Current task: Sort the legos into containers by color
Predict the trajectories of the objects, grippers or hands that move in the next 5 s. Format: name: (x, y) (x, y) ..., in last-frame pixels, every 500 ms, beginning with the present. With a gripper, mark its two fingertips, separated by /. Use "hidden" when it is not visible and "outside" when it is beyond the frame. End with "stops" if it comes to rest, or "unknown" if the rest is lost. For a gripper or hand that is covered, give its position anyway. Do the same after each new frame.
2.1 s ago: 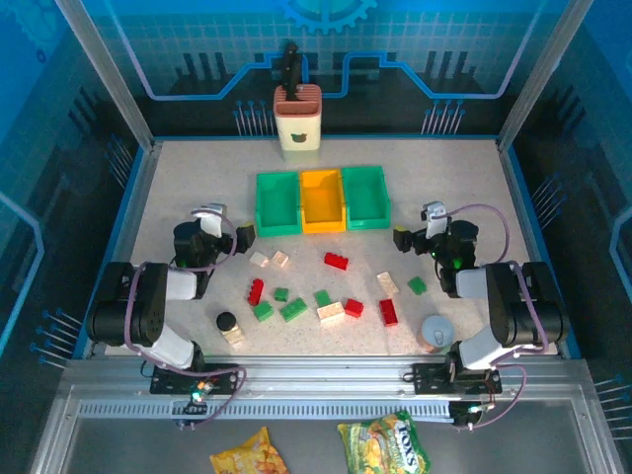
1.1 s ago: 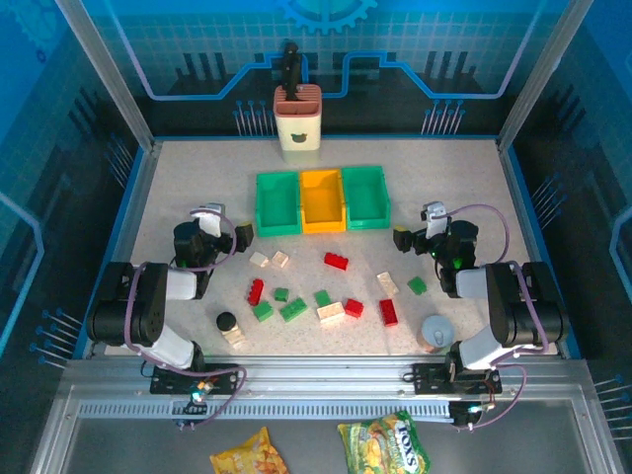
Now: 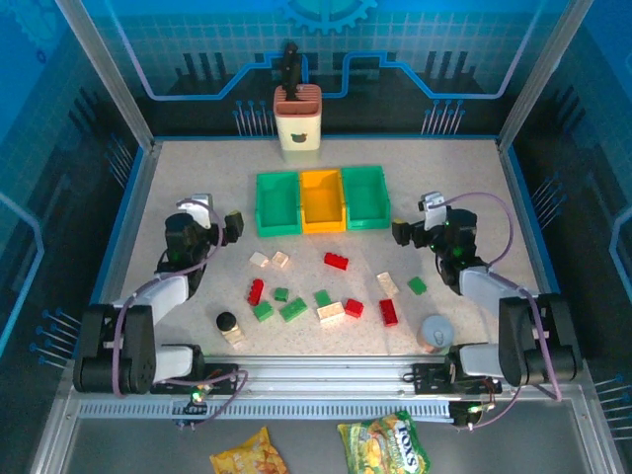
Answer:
small green lego brick: (418, 285) (418, 285) (418, 285) (418, 285) (418, 285) (418, 285) (417, 286) (416, 286) (415, 285) (411, 271) (388, 230)
robot's left gripper: (203, 212)/(236, 213) (196, 216)/(229, 208) (199, 219)/(233, 213) (203, 225)/(237, 224) stops
robot's right gripper: (397, 220)/(428, 209) (392, 229)/(421, 223) (384, 255)/(409, 251) (392, 273)/(415, 269) (406, 282)/(428, 281) (408, 286)/(426, 286) (402, 290)/(422, 289) (408, 287)/(423, 286) (409, 286)/(421, 285) (405, 269)/(417, 268) (383, 229)/(394, 227)

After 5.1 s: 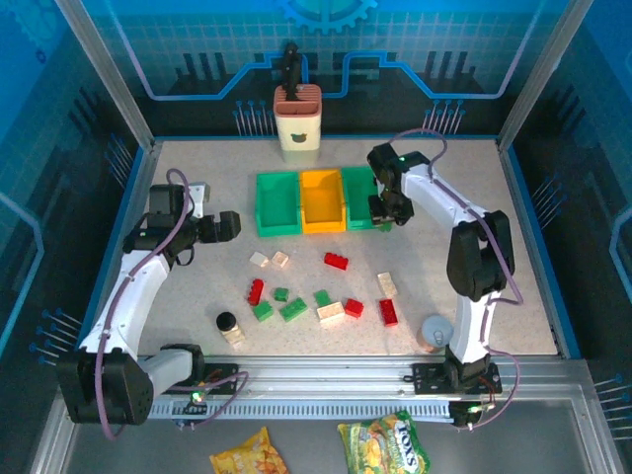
small green lego brick: (385, 224) (370, 207) (365, 204) (362, 204) (361, 202) (361, 202) hidden hidden (361, 202) stops
robot's right gripper: (379, 224)/(390, 223) (365, 202)/(375, 201) (357, 205)/(367, 204) (356, 205)/(369, 203) (357, 194)/(370, 192) (363, 219)/(377, 216) (362, 257)/(377, 252) (371, 283)/(385, 279) (346, 288)/(360, 284) (317, 297)/(332, 292) (318, 304)/(332, 298)

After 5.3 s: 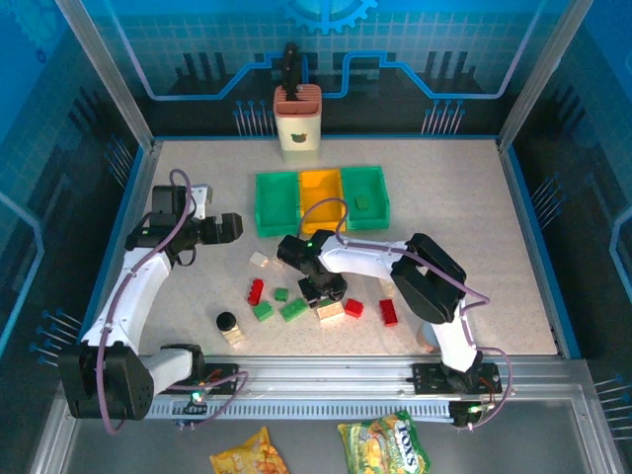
small green lego brick: (322, 298) (335, 278) (348, 258) (359, 238) (364, 212) (365, 202) stops
robot's left gripper: (204, 226)/(237, 224) (204, 226)/(237, 224) (204, 226)/(237, 224) (204, 226)/(237, 224) (204, 226)/(237, 224) (204, 225)/(237, 223) (204, 225)/(237, 223) (204, 225)/(237, 223) (204, 224)/(237, 222) (227, 226)/(258, 228) (260, 253)/(288, 261)
robot's right gripper: (319, 304)/(331, 299) (317, 297)/(328, 293) (332, 272)/(343, 269) (355, 230)/(367, 229) (361, 203)/(372, 202) (357, 198)/(367, 197) (356, 201)/(367, 200) (355, 201)/(368, 200) (358, 202)/(371, 200) (368, 205)/(381, 204) (377, 228)/(391, 228)

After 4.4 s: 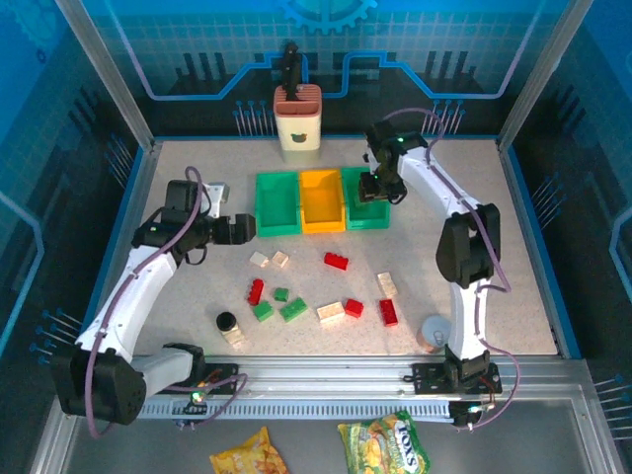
robot's left gripper: (220, 226)/(252, 226) (253, 246)/(282, 252) (276, 282)/(297, 292) (282, 304)/(296, 314) (282, 308)/(294, 317) (285, 310)/(294, 316) (297, 297)/(305, 303) (325, 261)/(332, 266) (350, 225)/(357, 230) (363, 204)/(371, 209) (363, 207)/(370, 212)
robot's right gripper: (365, 201)/(379, 200) (376, 224)/(390, 223) (383, 233)/(396, 233) (388, 232)/(402, 231) (390, 234)/(404, 233) (390, 234)/(405, 233) (397, 237)/(411, 236) (405, 237)/(420, 238) (414, 243)/(429, 243) (418, 246)/(433, 246) (419, 247)/(434, 247)

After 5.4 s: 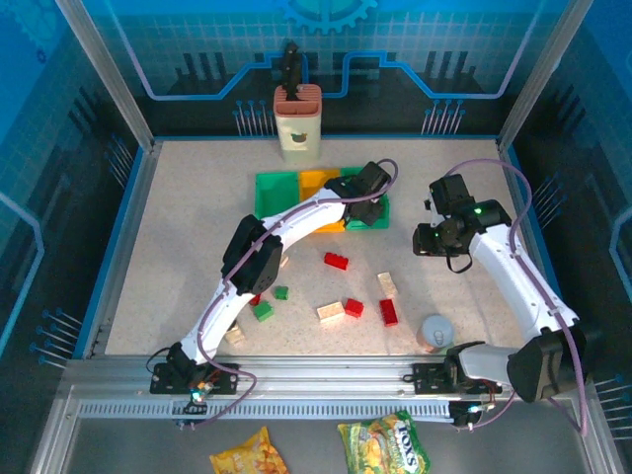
robot's left gripper: (362, 206)/(371, 212) (362, 200)/(373, 208) (354, 198)/(364, 205) (320, 223)/(333, 230) (283, 255)/(300, 259) (254, 287)/(275, 286) (245, 314)/(271, 307) (254, 315)/(277, 309) (257, 316)/(275, 312) (260, 314)/(275, 311) (270, 293)/(285, 291)
robot's right gripper: (420, 247)/(435, 248) (420, 247)/(436, 247) (417, 245)/(432, 246) (410, 247)/(425, 248) (402, 249)/(416, 249) (396, 249)/(410, 249) (393, 250)/(408, 249) stops

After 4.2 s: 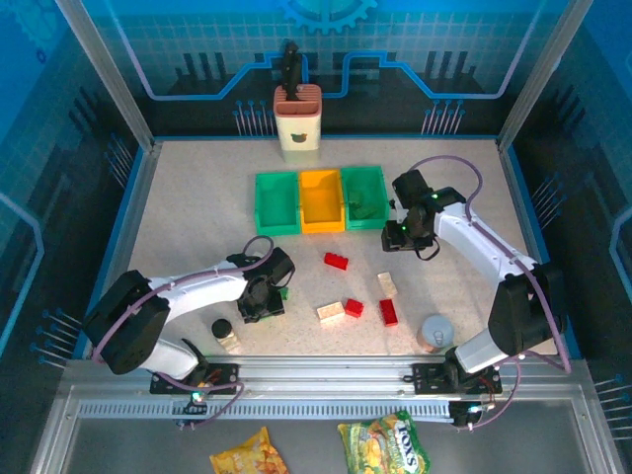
square green lego brick: (265, 310) hidden hidden hidden hidden hidden hidden hidden (368, 194) stops
green plastic bin: (278, 203) (278, 203) (278, 203) (278, 203) (278, 203) (278, 203) (278, 203) (276, 196) (276, 190) stops
robot's left gripper: (258, 316)/(274, 312) (263, 308)/(278, 305) (278, 281)/(293, 279) (320, 235)/(335, 235) (355, 201)/(369, 202) (358, 193)/(371, 193) (363, 191)/(376, 191) (361, 191)/(378, 190) (364, 181)/(381, 180) (350, 188)/(368, 188) (311, 218)/(329, 219)
robot's right gripper: (388, 247)/(402, 246) (388, 247)/(402, 247) (391, 248)/(405, 247) (400, 245)/(414, 245) (409, 246)/(424, 246) (412, 249)/(427, 250) (414, 250)/(430, 251) (415, 251)/(430, 251) (414, 251)/(430, 251) (405, 249)/(420, 249) (385, 254)/(400, 254)

